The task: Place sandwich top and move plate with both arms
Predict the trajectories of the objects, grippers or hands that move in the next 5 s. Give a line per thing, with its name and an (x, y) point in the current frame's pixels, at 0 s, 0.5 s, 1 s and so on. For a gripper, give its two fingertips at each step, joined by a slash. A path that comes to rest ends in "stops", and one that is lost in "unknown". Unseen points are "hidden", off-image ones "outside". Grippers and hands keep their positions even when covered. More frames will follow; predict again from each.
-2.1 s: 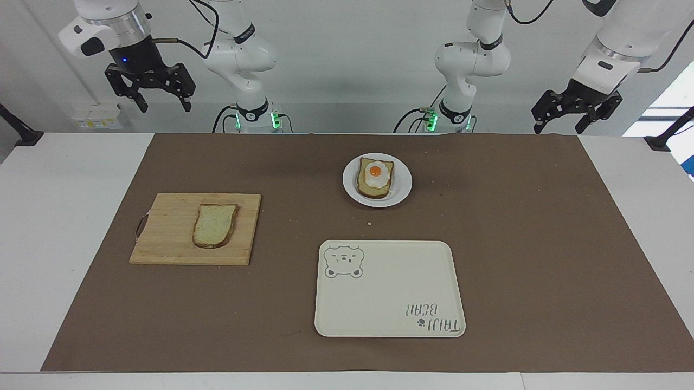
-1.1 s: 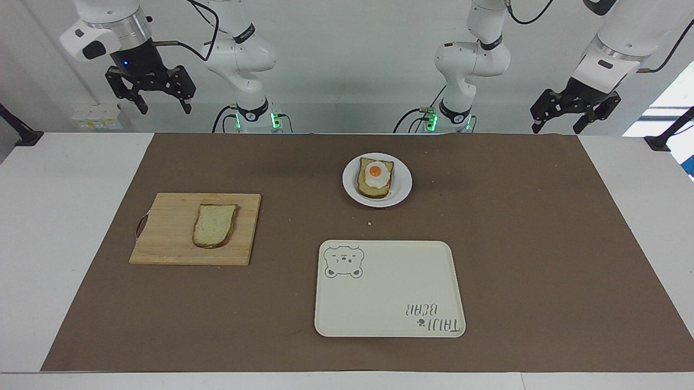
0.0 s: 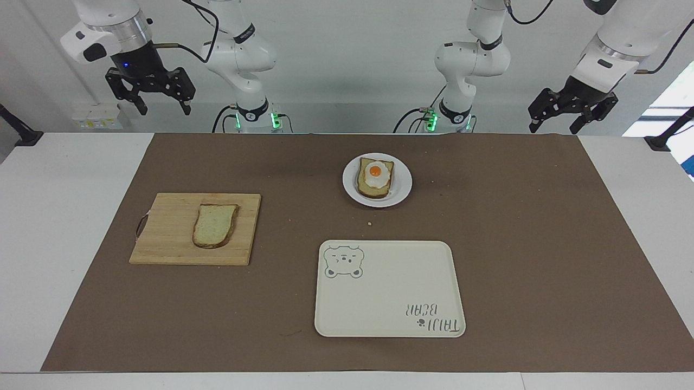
robot's left gripper: (535, 130)/(572, 130) (533, 129)/(569, 131) (536, 128)/(571, 133) (531, 128)/(564, 136) (526, 130)/(557, 140) (517, 147)/(546, 157) (502, 162)/(530, 172) (483, 174)/(511, 184) (486, 174)/(514, 183) (492, 175)/(522, 182) (493, 175)/(522, 182)
robot's right gripper: (146, 112)/(187, 112) (147, 125)/(187, 125) (154, 153)/(192, 153) (166, 188)/(202, 186) (169, 211)/(202, 209) (175, 224)/(205, 223) (180, 230)/(208, 230) (184, 231)/(210, 231) (198, 234)/(208, 233) (199, 234)/(208, 234) (201, 224)/(206, 224)

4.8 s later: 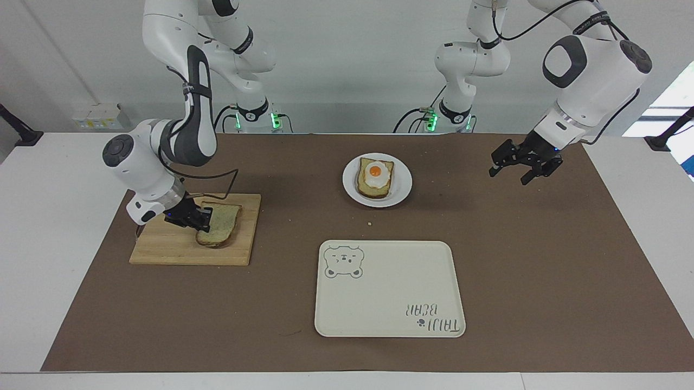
plain bread slice: (219, 224) (219, 201) (252, 190) (307, 180) (345, 170) (372, 169) (381, 175) stops
robot's left gripper: (493, 175)/(522, 182) (493, 175)/(522, 181) (493, 175)/(522, 181) (493, 175)/(522, 181) (490, 176)/(521, 180) (488, 176)/(520, 180) (487, 176)/(520, 180) (485, 176)/(516, 180) (467, 180)/(497, 184) (433, 186)/(459, 193) (415, 183)/(437, 193)
robot's right gripper: (202, 230)/(207, 230) (202, 207)/(207, 206) (238, 197)/(242, 196) (293, 187)/(297, 186) (331, 174)/(336, 174) (360, 173)/(365, 172) (371, 183)/(375, 182) (368, 185)/(373, 184) (359, 190)/(374, 188) (311, 200)/(340, 199) (272, 195)/(305, 197)

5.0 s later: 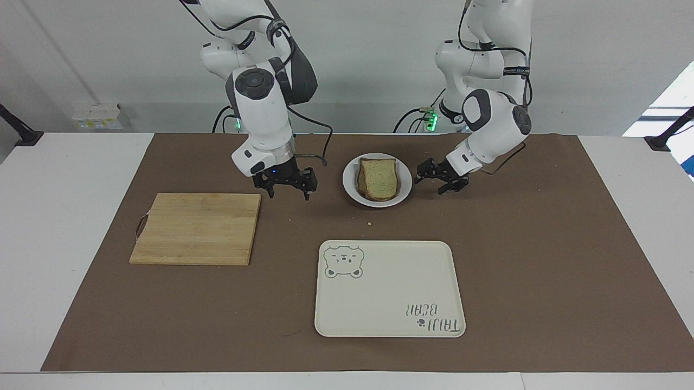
plain bread slice: (380, 179) (380, 179) (380, 179) (380, 178) (386, 179) (395, 189) (397, 215) (402, 244) (394, 261) (385, 271) (384, 272)
white round plate: (377, 180) (377, 180) (377, 180) (378, 180) (384, 181) (391, 190) (395, 216) (400, 245) (392, 263) (382, 271) (381, 272)
bread slice with fried egg: (375, 178) (375, 178) (375, 178) (376, 178) (382, 178) (389, 188) (392, 213) (398, 242) (390, 259) (380, 268) (378, 269)
robot's left gripper: (416, 183)/(438, 193) (405, 180)/(419, 188) (399, 179)/(408, 185) (399, 183)/(400, 184) (407, 182)/(408, 183) (415, 192)/(416, 193) (419, 216)/(421, 217) (428, 248)/(429, 249) (421, 267)/(423, 268) (410, 268)/(415, 270) (434, 267)/(455, 276)
robot's right gripper: (274, 196)/(306, 198) (251, 177)/(285, 180) (222, 159)/(257, 164) (182, 137)/(218, 143) (146, 129)/(185, 133) (147, 128)/(185, 133) (149, 129)/(186, 135) (151, 134)/(189, 139) stops

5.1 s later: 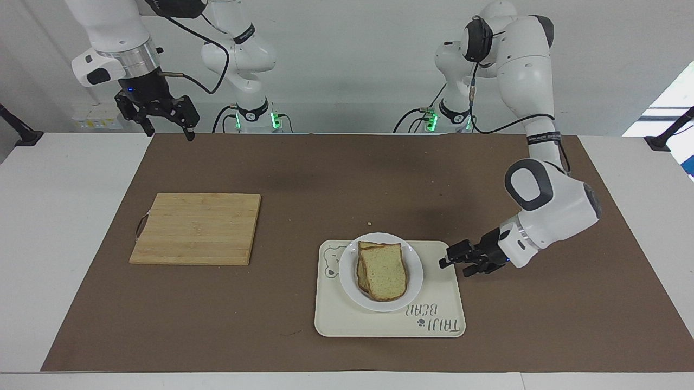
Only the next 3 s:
robot's left gripper: (443, 265)/(465, 273) (490, 243)/(520, 247) (548, 194)/(584, 194) (554, 163)/(590, 164) (553, 163)/(589, 163) (551, 154)/(588, 154) (550, 149)/(586, 149)

